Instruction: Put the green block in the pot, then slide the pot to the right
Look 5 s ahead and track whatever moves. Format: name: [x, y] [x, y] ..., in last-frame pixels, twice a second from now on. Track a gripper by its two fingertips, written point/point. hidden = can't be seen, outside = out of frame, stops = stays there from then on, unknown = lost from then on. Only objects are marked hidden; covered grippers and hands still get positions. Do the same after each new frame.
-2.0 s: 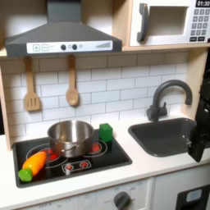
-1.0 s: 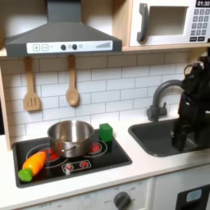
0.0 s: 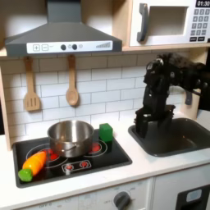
gripper: [141, 136]/[157, 132] [129, 130]/[146, 127] [119, 126]/[135, 123] [110, 123]/[126, 120] [105, 121]/[120, 118] [102, 122]/[117, 119] [101, 125]/[116, 122] [99, 130]/[115, 127] [98, 133]/[113, 130] [98, 135]/[113, 132] [98, 136]/[112, 134]

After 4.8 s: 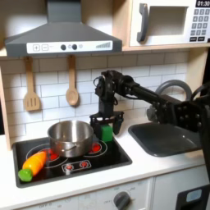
green block: [106, 133] [107, 133] [108, 133] [110, 132] [113, 125] [113, 119] [110, 115] [101, 113] [90, 112] [80, 113] [77, 114]
silver pot: [71, 139] [74, 137] [75, 134] [74, 134] [69, 140] stops
gripper: [97, 136]/[112, 133] [100, 136]/[115, 134] [102, 137]/[115, 135] [105, 136]/[113, 135] [107, 128]/[115, 127] [106, 122]/[114, 121] [103, 117]/[111, 117] [93, 115]/[102, 115] [81, 113]/[89, 113] [71, 116]/[80, 115] [69, 116]/[77, 116]

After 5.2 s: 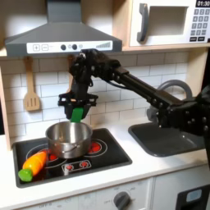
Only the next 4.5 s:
green block: [77, 114] [74, 120] [62, 137] [63, 138] [66, 138] [69, 138] [74, 138] [81, 138] [86, 138] [90, 138]
silver pot: [69, 140] [69, 140] [69, 140] [70, 140] [74, 140] [77, 140] [82, 140] [89, 140] [94, 140] [98, 141]
gripper: [68, 117]/[77, 116] [65, 119]/[78, 119] [61, 121]/[78, 121] [62, 129]/[79, 128] [66, 132]/[83, 132] [70, 139]/[87, 138] [79, 138]/[95, 137] [87, 138]/[104, 138] [92, 138]/[108, 137] [95, 139]/[112, 139]

